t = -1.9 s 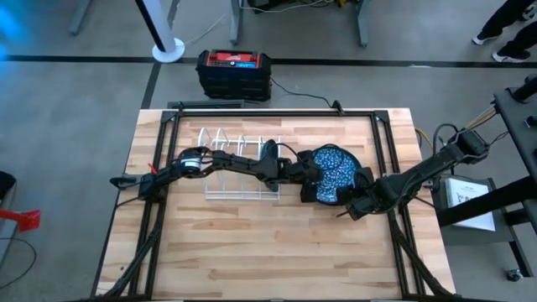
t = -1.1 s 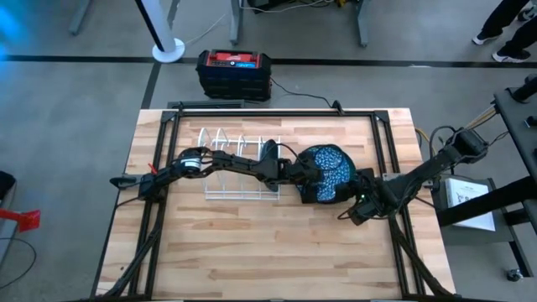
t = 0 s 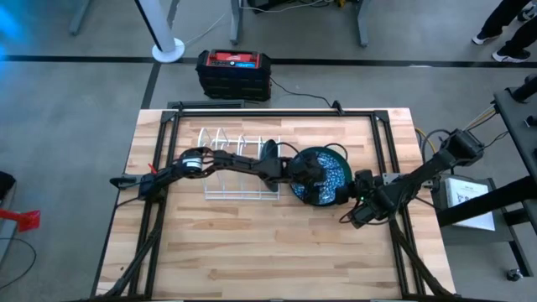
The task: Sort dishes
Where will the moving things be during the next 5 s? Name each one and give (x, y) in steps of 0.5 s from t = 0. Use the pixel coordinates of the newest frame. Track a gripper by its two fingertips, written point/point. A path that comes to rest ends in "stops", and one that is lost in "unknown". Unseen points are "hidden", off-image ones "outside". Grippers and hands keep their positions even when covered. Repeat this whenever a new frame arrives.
robot's left gripper: (323, 172)/(324, 185) (311, 170)/(311, 182) (317, 173)/(316, 185) (321, 173)/(320, 185) (321, 173)/(321, 185) (323, 173)/(323, 184) (328, 169)/(328, 181) (315, 171)/(314, 183) (302, 176)/(298, 188) (303, 172)/(299, 184) (299, 184)/(293, 195)
robot's right gripper: (347, 181)/(347, 181) (352, 184)/(352, 184) (348, 186)/(352, 185) (344, 186)/(355, 184) (342, 184)/(351, 183) (342, 180)/(351, 179) (344, 177)/(351, 176) (349, 176)/(350, 175) (347, 173)/(347, 173) (334, 169)/(334, 169) (333, 172)/(333, 172)

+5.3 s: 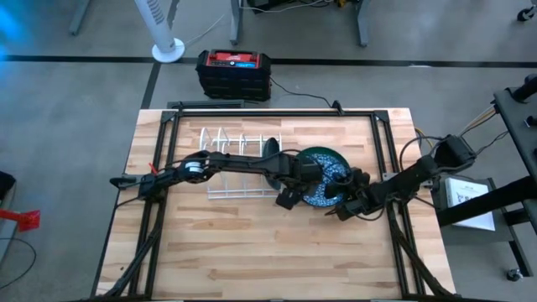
robot's left gripper: (301, 180)/(295, 192) (301, 176)/(295, 187) (306, 174)/(301, 184) (302, 174)/(300, 180) (306, 174)/(304, 180) (307, 176)/(306, 178) (308, 178)/(307, 179) (308, 180)/(307, 182) stops

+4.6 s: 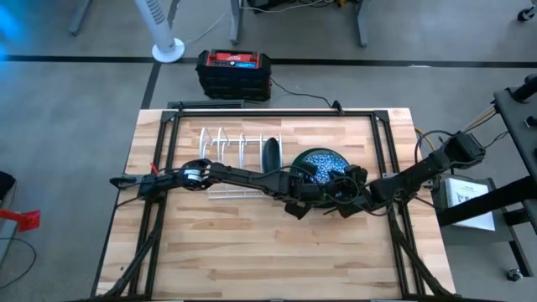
robot's left gripper: (307, 183)/(307, 184) (307, 185)/(307, 185) (307, 185)/(307, 185) (307, 184)/(307, 184) (307, 184)/(307, 184) (307, 184)/(307, 184) (307, 184)/(307, 184) (310, 185)/(310, 187) (312, 179)/(309, 187) (314, 169)/(310, 183) (307, 164)/(305, 179)
robot's right gripper: (327, 172)/(330, 171) (327, 169)/(331, 168) (329, 168)/(335, 166) (334, 180)/(339, 174) (334, 195)/(337, 185) (332, 196)/(335, 183) (329, 189)/(332, 178) (330, 186)/(330, 185) stops

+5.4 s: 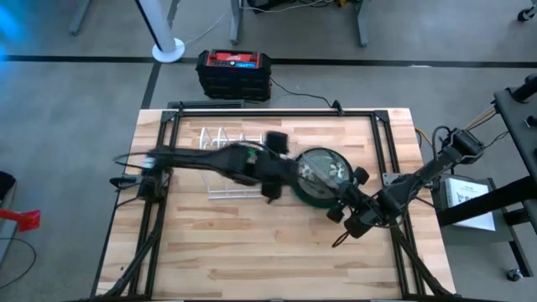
blue patterned plate: (317, 173) (313, 167) (289, 167) (262, 164) (256, 162) (253, 160) stops
robot's left gripper: (285, 149)/(283, 166) (253, 158)/(252, 178) (213, 141)/(216, 161) (169, 119)/(173, 140) (162, 120)/(165, 140) (164, 123)/(167, 143) (165, 124)/(167, 144) (167, 126)/(169, 146) (171, 129)/(173, 149) stops
robot's right gripper: (327, 183)/(327, 182) (320, 176)/(321, 175) (286, 184)/(287, 183) (258, 180)/(259, 179) (248, 171)/(249, 170) stops

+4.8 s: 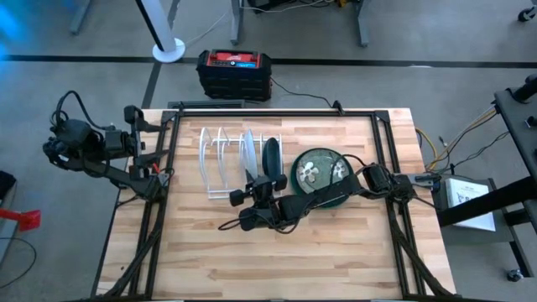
robot's left gripper: (173, 131)/(175, 150) (173, 131)/(175, 151) (175, 133)/(177, 152) (175, 133)/(177, 153) (176, 133)/(177, 153) (176, 134)/(178, 153) (176, 134)/(178, 153) (178, 135)/(179, 154) (206, 149)/(208, 168) (211, 139)/(216, 157) (212, 141)/(217, 159)
robot's right gripper: (247, 168)/(249, 168) (247, 167)/(248, 167) (246, 169)/(247, 169) (246, 169)/(248, 168) (244, 169)/(249, 168) (239, 170)/(248, 167) (235, 176)/(245, 172) (247, 186)/(257, 180) (288, 181)/(298, 176) (308, 177)/(318, 170) (314, 193)/(322, 185)

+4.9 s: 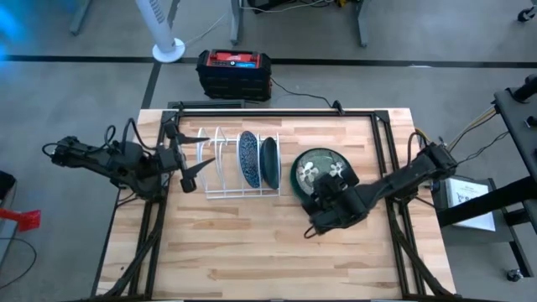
robot's left gripper: (211, 140)/(216, 158) (220, 147)/(224, 165) (223, 140)/(231, 156) (218, 135)/(227, 151) (218, 135)/(226, 151) (218, 136)/(226, 151) (219, 136)/(227, 152) (219, 136)/(227, 152) (237, 155)/(241, 172) (264, 167)/(268, 183) (295, 190)/(293, 205)
robot's right gripper: (314, 189)/(323, 181) (315, 201)/(321, 193) (316, 198)/(321, 190) (315, 196)/(319, 189) (315, 197)/(319, 188) (315, 197)/(319, 187) (317, 192)/(318, 190) (317, 189)/(317, 188) (315, 186)/(315, 186) (322, 184)/(322, 183) (326, 182)/(326, 182)

